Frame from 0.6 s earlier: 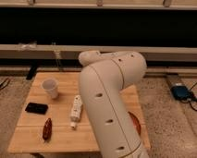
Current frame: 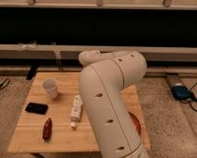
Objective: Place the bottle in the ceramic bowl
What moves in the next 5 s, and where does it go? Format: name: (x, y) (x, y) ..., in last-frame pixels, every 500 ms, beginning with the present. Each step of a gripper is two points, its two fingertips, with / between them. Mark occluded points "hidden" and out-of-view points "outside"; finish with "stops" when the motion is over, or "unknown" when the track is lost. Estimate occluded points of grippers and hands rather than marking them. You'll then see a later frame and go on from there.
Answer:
white-labeled plastic bottle: (76, 112) (76, 112) (76, 112) (76, 112) (76, 112) (76, 112) (76, 112) (76, 112) (77, 111) (78, 109) (83, 105)
robot's right gripper: (80, 94)/(98, 94) (80, 94)/(98, 94) (80, 94)/(98, 94) (80, 94)/(99, 94) (75, 98)/(95, 97) (66, 105)/(88, 102) (66, 105)/(86, 102) (66, 107)/(86, 105) (71, 109)/(83, 108) (76, 107)/(78, 106) (81, 101)/(83, 101)

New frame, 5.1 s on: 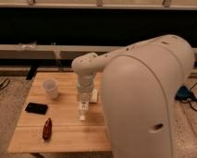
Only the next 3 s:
white-labeled plastic bottle: (84, 104) (97, 109) (109, 114) (120, 118) (122, 121) (124, 124) (124, 123)
robot's right gripper: (83, 100)/(85, 100) (93, 101)/(94, 101) (109, 106)/(111, 107) (119, 112)/(126, 114) (116, 115)/(136, 121) (114, 115)/(137, 122) (114, 115)/(136, 122)

